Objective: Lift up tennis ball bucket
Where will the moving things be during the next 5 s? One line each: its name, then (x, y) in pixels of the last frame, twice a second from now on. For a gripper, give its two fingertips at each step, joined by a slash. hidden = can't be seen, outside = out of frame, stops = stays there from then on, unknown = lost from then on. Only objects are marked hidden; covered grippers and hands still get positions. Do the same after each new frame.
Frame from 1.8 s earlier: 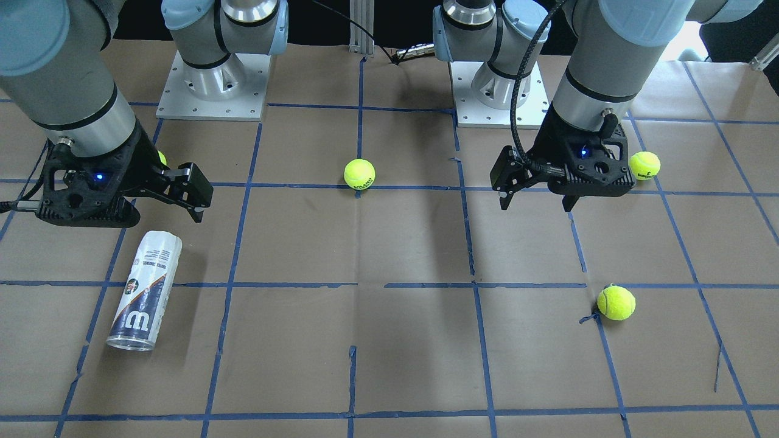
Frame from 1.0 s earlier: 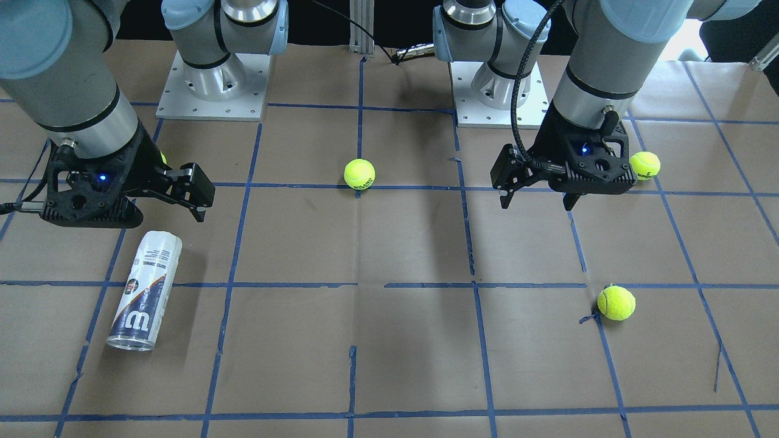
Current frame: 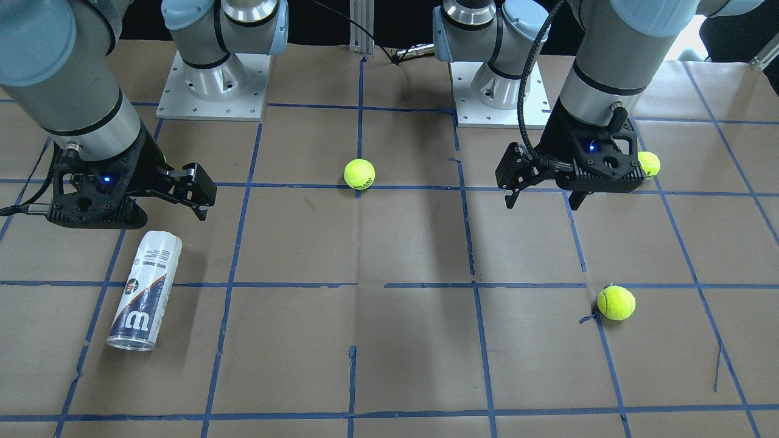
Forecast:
clear tennis ball can with white and blue label: (145, 291) (145, 291) (145, 291) (146, 291) (148, 291) (160, 293) (189, 301) (219, 309) (261, 320) (309, 331) (339, 339)
robot's right gripper: (202, 216)/(139, 215) (191, 227)/(131, 224) (176, 264)/(121, 261) (161, 282)/(111, 278) (167, 294)/(120, 290) (174, 294)/(134, 291) (165, 300)/(138, 299) (257, 304)/(230, 319) (334, 314)/(320, 341) (348, 323)/(340, 353) (349, 317)/(338, 360)

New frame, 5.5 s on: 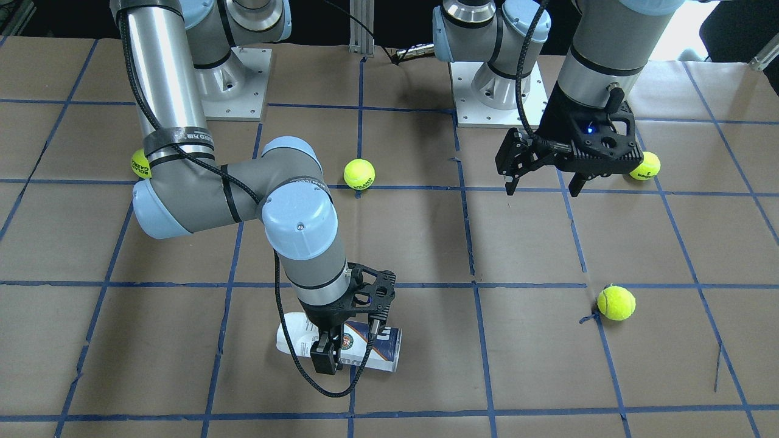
clear tennis ball can with white and blue label: (340, 342) (339, 342) (339, 343) (338, 343) (338, 343) (338, 343) (338, 343) (346, 341) (354, 339) (362, 337) (413, 326)
robot's left gripper: (568, 194)/(510, 192) (568, 194)/(510, 193) (569, 222)/(511, 216) (571, 326)/(511, 317) (492, 369)/(445, 353) (434, 375)/(404, 366) (421, 366)/(394, 358) (393, 349)/(366, 340) (380, 342)/(364, 338) (377, 331)/(375, 330) (408, 305)/(406, 305)
robot's right gripper: (349, 316)/(336, 364) (324, 322)/(284, 368) (241, 279)/(172, 305) (197, 212)/(124, 222) (204, 208)/(135, 212) stops

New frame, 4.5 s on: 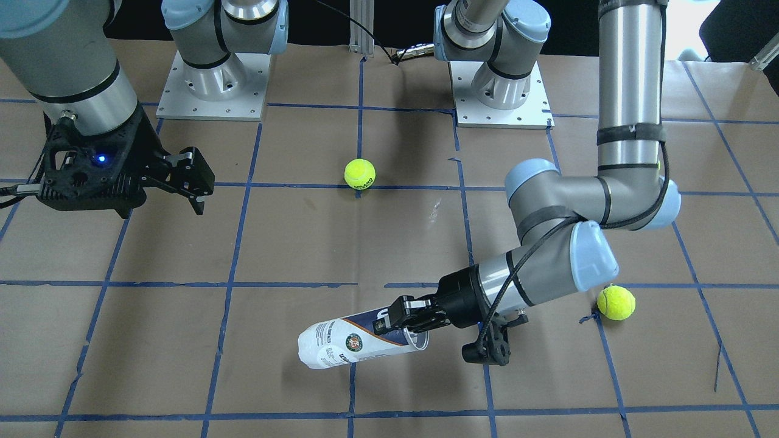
clear tennis ball can with white and blue label: (363, 337) (415, 325) (467, 313) (485, 309) (485, 310) (485, 310) (462, 317) (438, 323) (425, 326) stops
robot's left gripper: (378, 330)/(376, 329) (410, 304)/(407, 304) (455, 291)/(452, 291) (482, 284)/(478, 285) (475, 284)/(471, 284) (460, 305)/(456, 306) (431, 323)/(427, 323) (410, 317)/(406, 317) (414, 319)/(399, 315) (447, 301)/(388, 288) (495, 233)/(434, 225)

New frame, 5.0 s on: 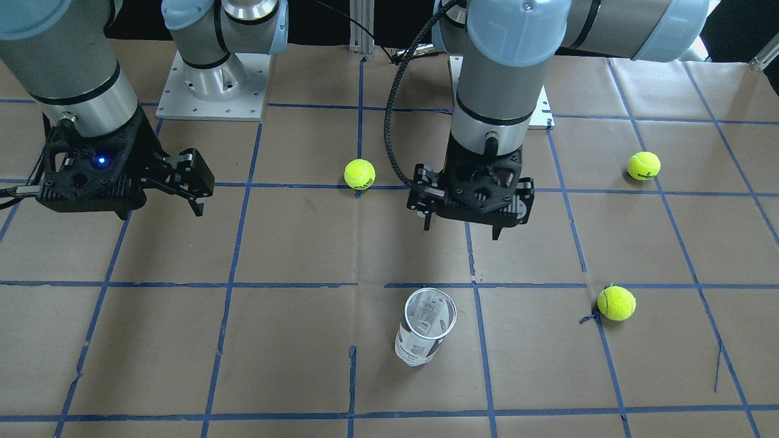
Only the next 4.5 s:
robot's left gripper: (489, 238)/(428, 230) (549, 187)/(492, 185) (571, 173)/(514, 171) (572, 166)/(515, 167) (578, 166)/(521, 170) (576, 160)/(518, 164) stops

